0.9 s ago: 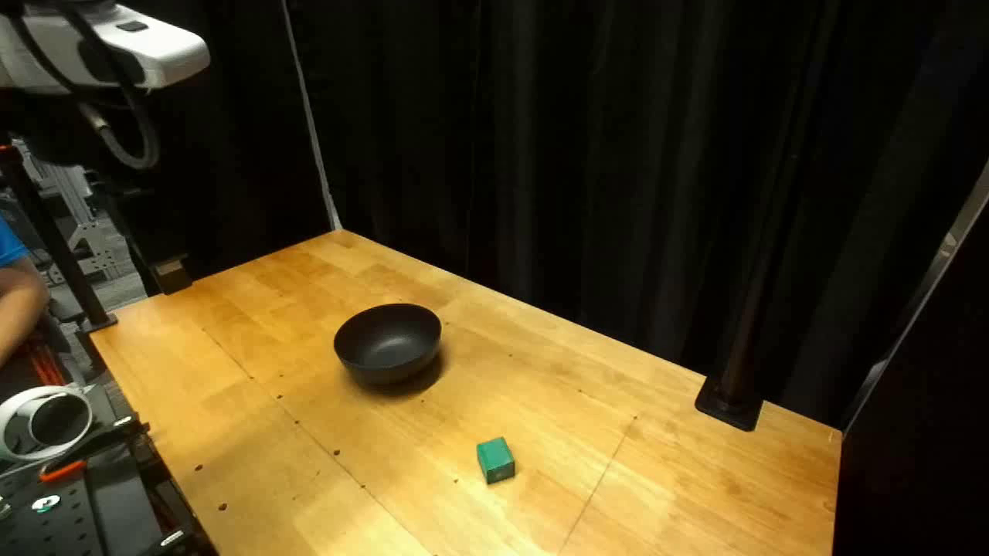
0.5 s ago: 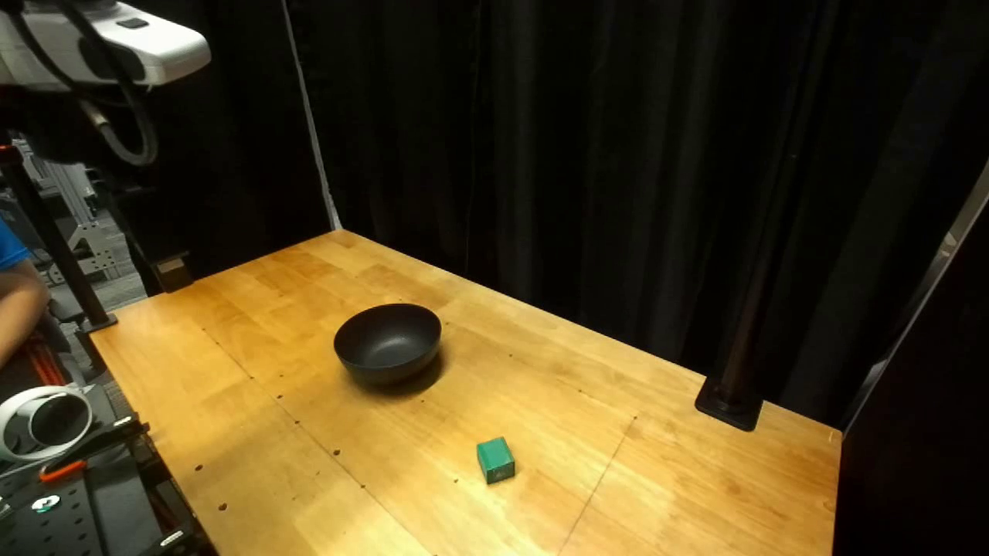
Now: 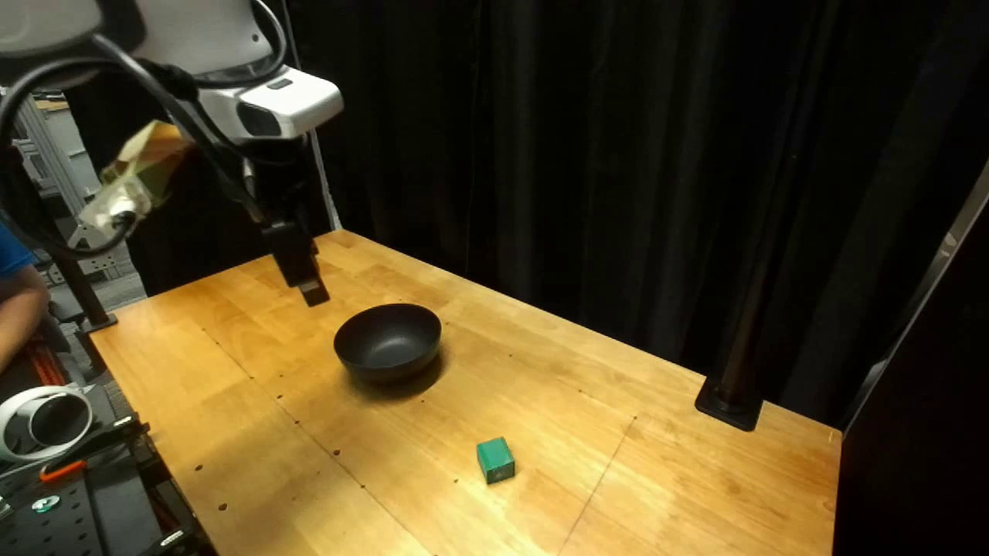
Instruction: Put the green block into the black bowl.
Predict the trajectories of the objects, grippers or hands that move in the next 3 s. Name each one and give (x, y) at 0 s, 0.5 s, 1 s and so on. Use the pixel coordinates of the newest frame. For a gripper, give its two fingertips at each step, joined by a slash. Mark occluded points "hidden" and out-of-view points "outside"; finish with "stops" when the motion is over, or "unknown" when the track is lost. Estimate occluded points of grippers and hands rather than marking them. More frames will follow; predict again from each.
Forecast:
green block: (496, 460) (496, 460) (496, 460) (496, 460) (496, 460) (493, 443) (415, 343)
robot gripper: (317, 303)/(311, 256) (407, 373)/(412, 327) (493, 444)/(495, 397) (521, 489)/(516, 439) (502, 475)/(497, 445) (496, 455)/(492, 432) (416, 357)/(414, 334)

